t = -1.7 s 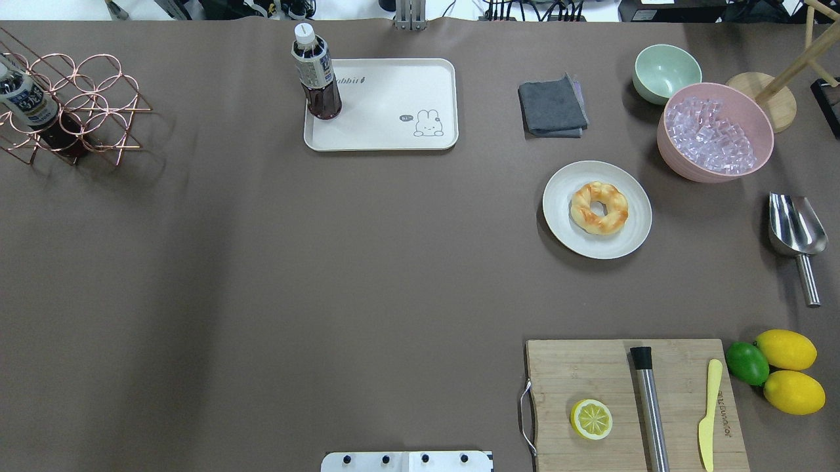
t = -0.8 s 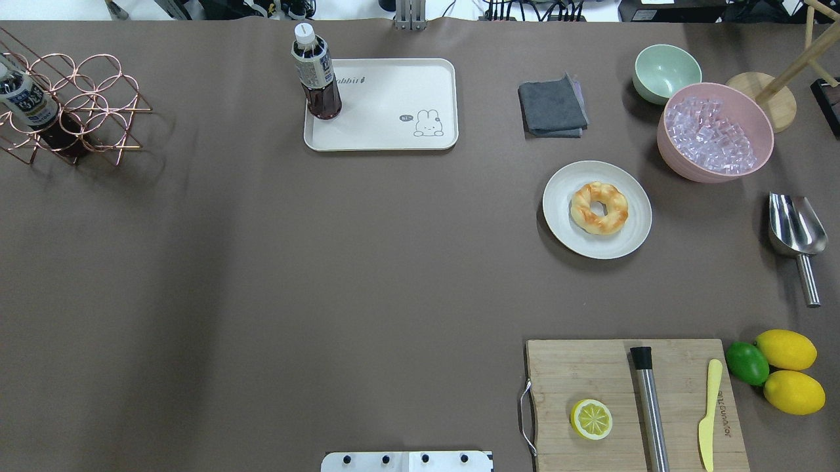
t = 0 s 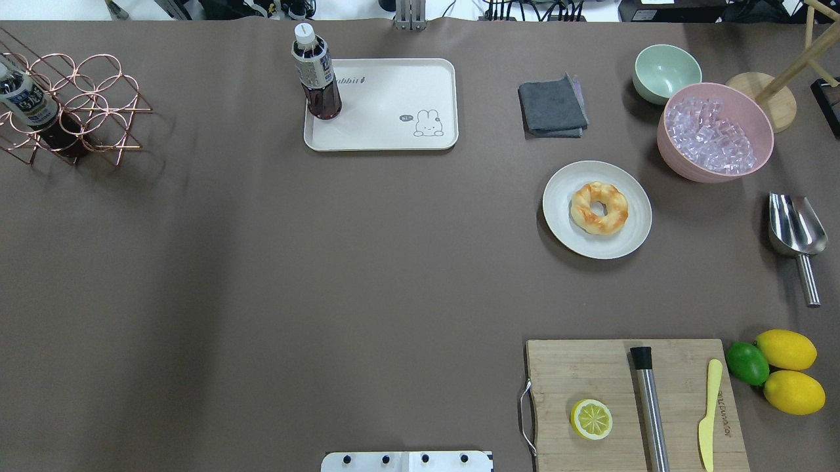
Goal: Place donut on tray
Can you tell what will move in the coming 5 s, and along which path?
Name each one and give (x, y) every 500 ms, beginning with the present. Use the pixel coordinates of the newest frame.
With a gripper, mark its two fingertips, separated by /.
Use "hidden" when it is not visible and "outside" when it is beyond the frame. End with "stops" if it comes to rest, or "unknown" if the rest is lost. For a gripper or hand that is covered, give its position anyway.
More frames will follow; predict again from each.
black gripper: outside outside outside outside outside outside outside (777, 167)/(836, 178) (719, 174)/(776, 186) (654, 184)/(710, 196) (638, 194)/(689, 210)

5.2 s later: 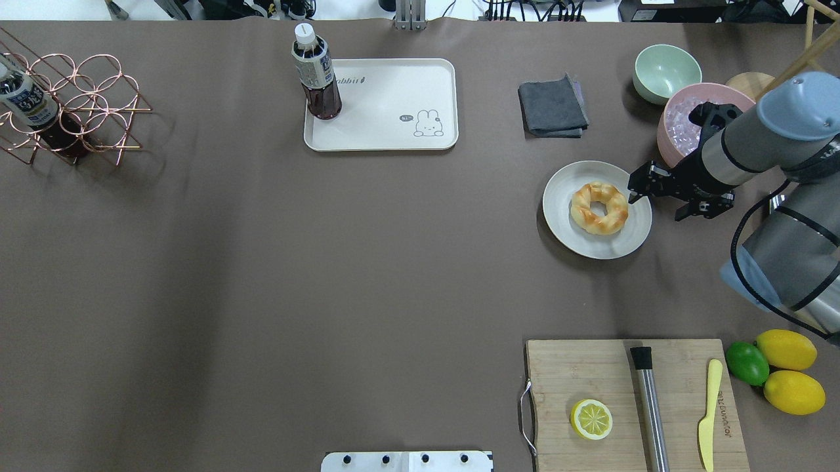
white plate: (597, 210) (597, 210) (597, 210) (569, 192) (521, 158) (474, 137) (427, 116) (397, 101) stops
golden donut: (600, 208) (600, 208) (600, 208) (574, 190) (527, 155) (482, 135) (436, 114) (406, 100) stops
black gripper: (630, 201)/(677, 219) (626, 230)/(656, 242) (630, 232)/(646, 242) (613, 209)/(619, 216) (568, 174)/(573, 181) (518, 155)/(523, 162) (468, 135)/(472, 143) (434, 121)/(438, 129) (433, 119)/(437, 127) (432, 113)/(451, 133) (479, 124)/(521, 157)

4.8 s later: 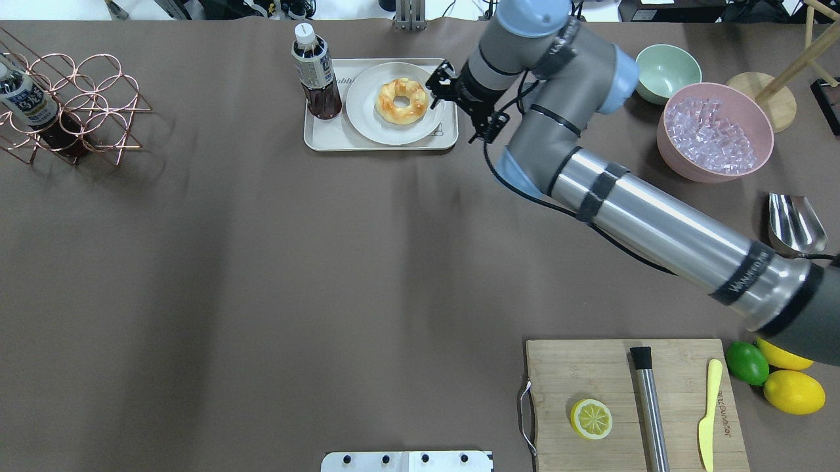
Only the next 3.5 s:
black gripper: (432, 106)/(470, 142) (550, 150)/(596, 180) (676, 194)/(727, 214) (771, 228)/(814, 244) outside outside outside outside

